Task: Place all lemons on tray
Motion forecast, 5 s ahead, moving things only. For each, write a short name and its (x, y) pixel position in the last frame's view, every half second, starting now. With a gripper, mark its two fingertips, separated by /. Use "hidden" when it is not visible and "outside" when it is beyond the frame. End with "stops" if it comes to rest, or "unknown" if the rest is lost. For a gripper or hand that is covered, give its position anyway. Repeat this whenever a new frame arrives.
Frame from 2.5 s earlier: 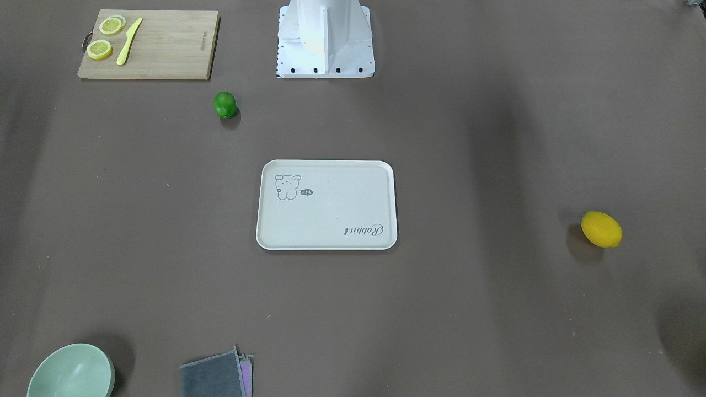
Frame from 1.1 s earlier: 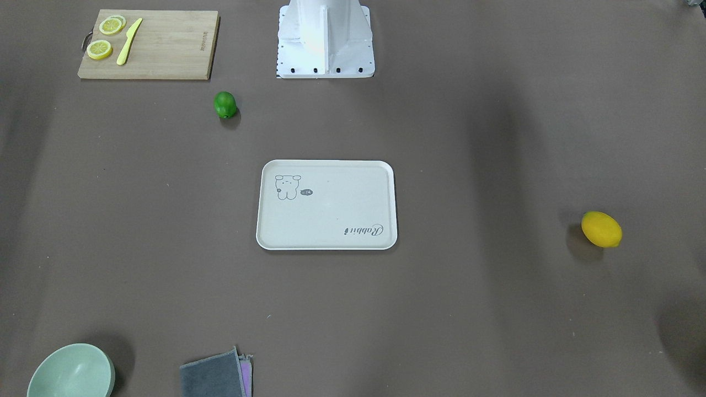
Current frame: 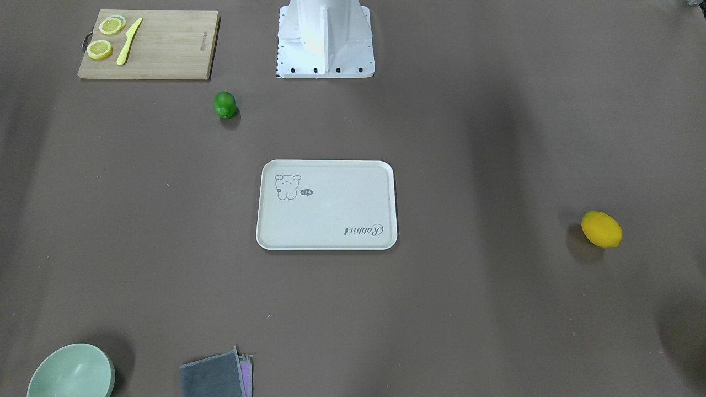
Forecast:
robot's left gripper: outside outside outside outside outside outside outside outside/(675, 195) (679, 215)/(641, 222) (661, 226)/(626, 235) (632, 230)/(601, 240)
robot's right gripper: outside outside outside outside outside outside outside outside outside (15, 129)/outside (63, 117)/(19, 125)

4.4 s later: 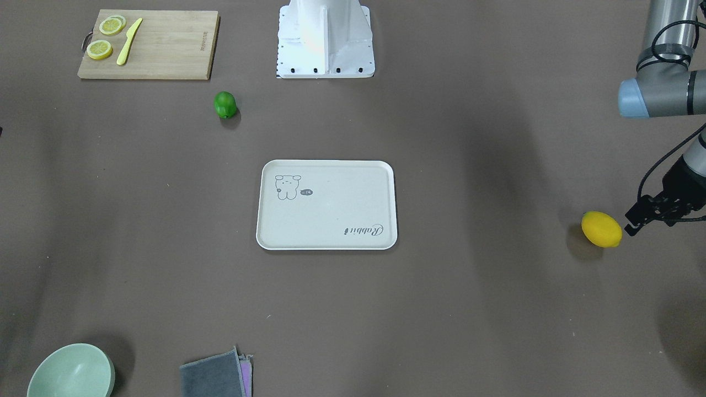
yellow lemon: (601, 229) (601, 229) (601, 229) (601, 229) (597, 228) (593, 226) (589, 224) (541, 234) (516, 241) (497, 240) (470, 234)
robot's left gripper: (665, 224)/(629, 233) (640, 229)/(608, 239) (621, 229)/(589, 239) (609, 225)/(578, 234) (600, 225)/(578, 230) (602, 216)/(579, 222) (581, 219)/(556, 225) (535, 228)/(508, 233) (519, 235)/(492, 239) (515, 236)/(487, 240) (489, 230)/(461, 233)
robot's right gripper: outside (52, 119)/(9, 128) (78, 113)/(35, 120) (94, 115)/(50, 122) (112, 116)/(69, 122) (155, 119)/(111, 123) (208, 110)/(168, 115) (239, 101)/(202, 106) (245, 101)/(209, 106) (242, 106)/(208, 110) (236, 111)/(216, 113)

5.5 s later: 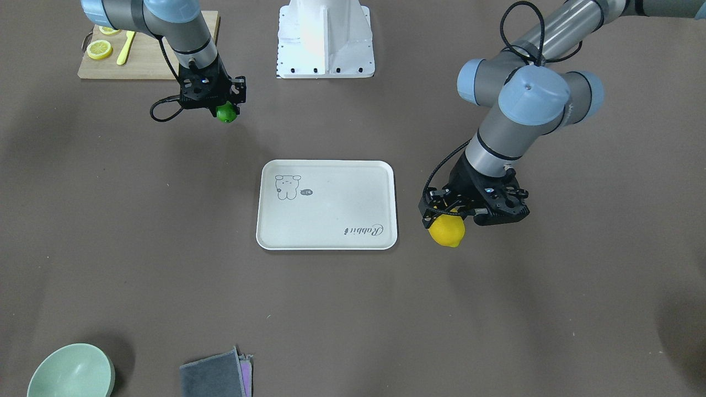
yellow lemon: (446, 228) (410, 214) (375, 200) (367, 198) stops
green lime: (225, 109) (236, 124) (246, 138) (259, 155) (271, 171) (284, 188) (291, 194) stops
robot's left gripper: (454, 222)/(427, 225) (409, 208)/(381, 209) (381, 198)/(355, 197) (379, 194)/(345, 194) (390, 199)/(353, 197) (437, 208)/(397, 203) (462, 219)/(421, 216) (492, 229)/(450, 221) (549, 228)/(506, 220) (577, 214)/(535, 208) (673, 199)/(626, 191)
robot's right gripper: (238, 115)/(217, 117) (251, 122)/(229, 125) (258, 144)/(236, 147) (273, 159)/(250, 162) (291, 183)/(269, 186) (298, 195)/(277, 197) (303, 201)/(276, 204) (287, 201)/(247, 204) (203, 209)/(158, 217) (102, 220)/(54, 230) outside

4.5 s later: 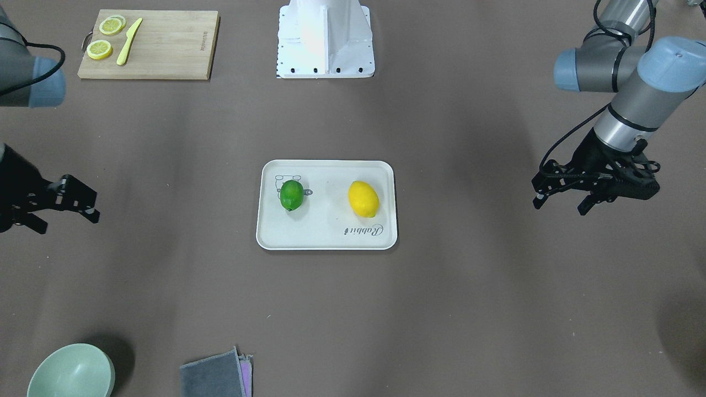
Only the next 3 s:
robot's left gripper: (578, 213)/(537, 207) (675, 198)/(628, 191) outside outside stops
robot's right gripper: (99, 220)/(51, 230) outside outside outside stops

